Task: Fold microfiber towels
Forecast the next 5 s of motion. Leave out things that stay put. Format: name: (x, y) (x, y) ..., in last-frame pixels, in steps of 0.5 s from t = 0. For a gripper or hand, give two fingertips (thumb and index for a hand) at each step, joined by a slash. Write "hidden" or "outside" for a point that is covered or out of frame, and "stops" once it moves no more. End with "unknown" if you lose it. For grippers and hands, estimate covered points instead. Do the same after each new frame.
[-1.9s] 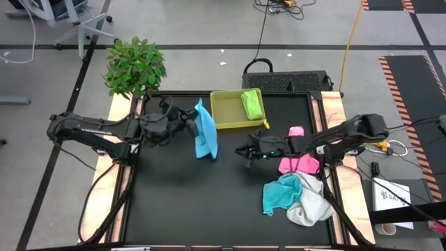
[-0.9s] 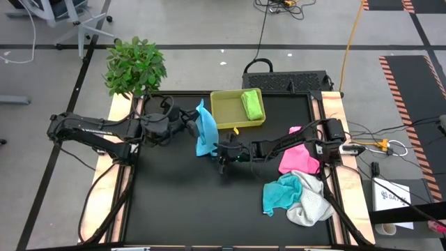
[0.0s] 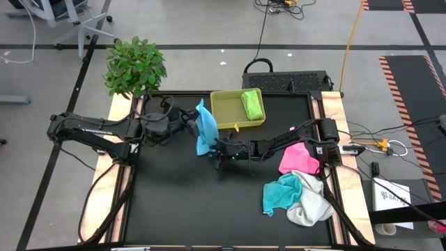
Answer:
light blue microfiber towel: (206, 130) (206, 135) (218, 156) (221, 154) (219, 137) (217, 125) (218, 147) (220, 166) (219, 170) (216, 169) (213, 167)
left gripper: (200, 110)/(200, 112) (197, 114)/(197, 116) (193, 137)/(192, 139) (189, 137)/(189, 139) (187, 121)/(187, 123) (182, 116)/(182, 118) (181, 142)/(180, 144) (186, 181)/(184, 184) (186, 189)/(184, 191) (183, 183)/(182, 185) (185, 169)/(181, 174)
right gripper: (210, 152)/(211, 154) (218, 159)/(219, 161) (239, 142)/(239, 144) (248, 128)/(249, 130) (251, 116)/(252, 118) (253, 118)/(254, 120) (254, 155)/(255, 157) (259, 181)/(260, 183) (257, 179)/(257, 181) (253, 168)/(253, 170) (251, 157)/(252, 159)
hand on the right: outside outside outside outside outside (36, 132)/(37, 141) (101, 79)/(100, 86) (180, 43)/(175, 51) (246, 17)/(241, 24) (283, 3)/(279, 8) outside

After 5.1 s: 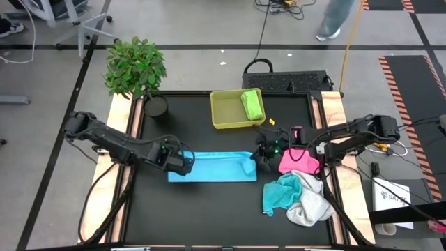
left gripper: (187, 165)/(182, 172) (192, 158)/(187, 167) (196, 158)/(192, 167) (206, 139)/(199, 148) (210, 141)/(203, 148) (210, 141)/(202, 147) (210, 142)/(202, 148) (207, 142)/(200, 149) (206, 142)/(199, 148) (208, 140)/(201, 146) (206, 142)/(201, 146)

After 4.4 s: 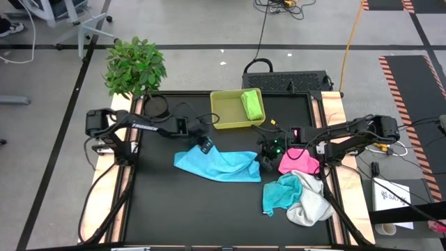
left gripper: (208, 140)/(201, 146) (206, 142)/(201, 146) (204, 144)/(201, 146) (194, 146)/(193, 149) (187, 156)/(186, 158) (186, 160)/(185, 162) (183, 168)/(181, 170) (180, 170)/(178, 173) (185, 164)/(179, 168) (187, 167)/(179, 172) (185, 184)/(176, 190)
right gripper: (254, 158)/(255, 160) (255, 158)/(256, 160) (256, 158)/(256, 160) (256, 158)/(256, 160) (256, 158)/(257, 160) (256, 158)/(257, 160) (257, 153)/(258, 155) (256, 150)/(257, 155) (256, 152)/(256, 159) (256, 158)/(256, 165) (260, 171)/(261, 179)

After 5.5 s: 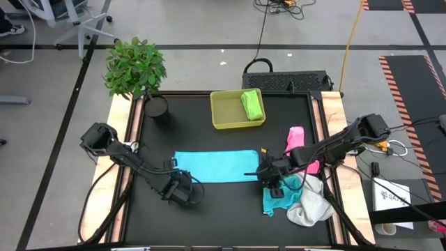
left gripper: (184, 182)/(174, 188) (184, 181)/(174, 187) (178, 181)/(172, 185) (176, 181)/(174, 183) (176, 181)/(174, 183) (177, 183)/(175, 185) (178, 175)/(177, 177) (180, 165)/(179, 167) (181, 160)/(179, 162) (182, 159)/(178, 163) (187, 161)/(180, 167)
right gripper: (258, 176)/(260, 184) (256, 176)/(258, 184) (254, 174)/(256, 182) (252, 178)/(254, 181) (252, 177)/(253, 179) (254, 178)/(254, 180) (255, 172)/(256, 175) (255, 164)/(256, 166) (256, 159)/(257, 161) (255, 156)/(257, 160) (254, 156)/(255, 163)

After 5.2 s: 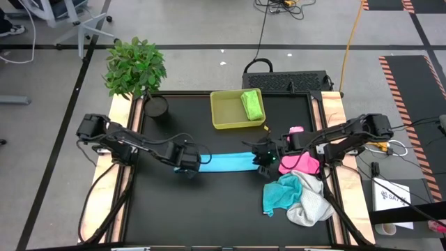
light blue microfiber towel: (218, 162) (218, 161) (218, 160) (223, 164) (226, 165) (226, 165) (226, 165) (226, 165) (226, 165) (227, 164) (230, 164)
left gripper: (190, 162)/(182, 169) (189, 164)/(183, 170) (187, 166)/(183, 170) (191, 173)/(187, 176) stops
right gripper: (253, 157)/(254, 165) (252, 154)/(254, 162) (252, 152)/(254, 159) (257, 152)/(260, 160) (261, 150)/(263, 159) (261, 150)/(264, 159) (261, 149)/(264, 160) (260, 150)/(263, 160) (258, 150)/(261, 158) (258, 153)/(260, 156) (264, 153)/(266, 156)

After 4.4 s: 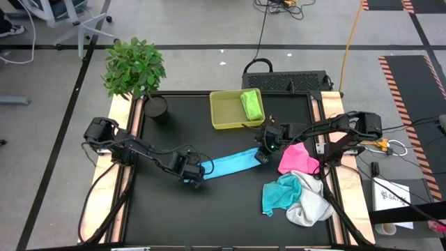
light blue microfiber towel: (226, 165) (230, 164) (233, 164) (235, 164) (238, 165) (237, 164) (231, 160) (227, 158) (225, 158) stops
left gripper: (193, 175)/(190, 178) (194, 174)/(190, 177) (194, 173)/(191, 176) (195, 174)/(192, 177) (197, 174)/(194, 177) (201, 172)/(197, 175) (206, 167)/(203, 171) (208, 165)/(204, 168) (207, 165)/(204, 168) (206, 164)/(202, 168) (204, 163)/(198, 169)
right gripper: (257, 153)/(259, 156) (263, 153)/(265, 156) (269, 153)/(271, 156) (266, 150)/(268, 153) (266, 151)/(268, 154) (261, 150)/(263, 153) (249, 147)/(251, 149) (235, 149)/(236, 152) (222, 153)/(224, 156) (218, 154)/(220, 157) (218, 154)/(219, 157)

